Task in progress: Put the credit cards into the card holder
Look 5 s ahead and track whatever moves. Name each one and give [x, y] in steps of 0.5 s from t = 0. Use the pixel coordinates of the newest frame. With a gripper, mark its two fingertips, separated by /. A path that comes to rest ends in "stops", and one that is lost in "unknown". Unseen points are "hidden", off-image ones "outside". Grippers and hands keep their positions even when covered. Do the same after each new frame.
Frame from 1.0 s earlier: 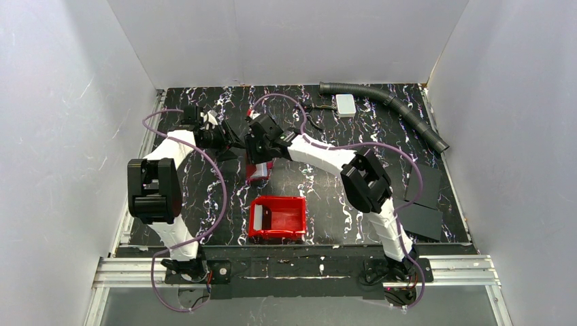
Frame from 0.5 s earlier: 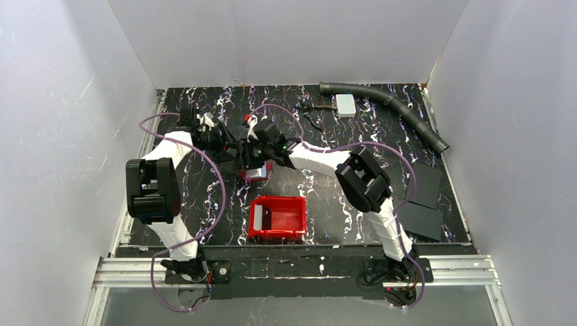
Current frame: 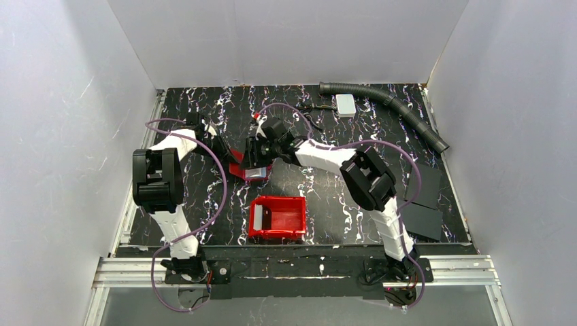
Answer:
robot's left gripper: [237, 166]/[239, 163] [237, 166]/[238, 166] [238, 168]/[238, 167] [245, 168]/[245, 167] [247, 168]/[247, 168] [245, 166]/[245, 166] [245, 165]/[245, 165] [245, 164]/[245, 164] [246, 163]/[247, 162] [245, 166]/[254, 155] [250, 161]/[259, 150]
robot's right gripper: [240, 166]/[248, 166] [255, 160]/[266, 160] [255, 165]/[265, 166] [247, 166]/[254, 167] [240, 166]/[249, 166] [242, 166]/[252, 166] [271, 158]/[284, 156] [276, 161]/[284, 160] [281, 164]/[281, 164] [272, 153]/[272, 153] [264, 151]/[264, 151]

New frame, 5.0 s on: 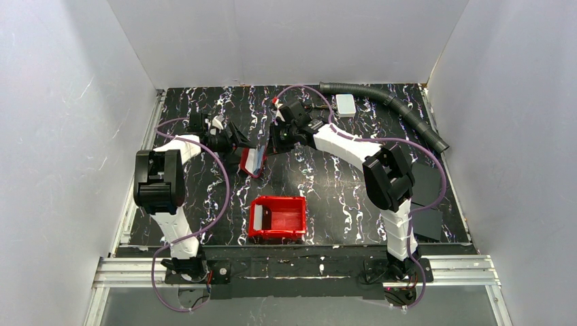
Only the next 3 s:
red card holder with clear sleeves: [253, 161] [260, 162] [266, 163] [272, 163] [278, 164] stops
robot's left gripper: [247, 159]/[256, 148] [251, 163]/[261, 154] [255, 161]/[263, 154] [261, 163]/[268, 156] [262, 163]/[267, 159] stops
robot's right gripper: [267, 153]/[267, 153] [264, 151]/[264, 151] [285, 159]/[286, 160] [293, 159]/[293, 159] [300, 163]/[300, 163] [301, 159]/[309, 159] [289, 148]/[299, 149]

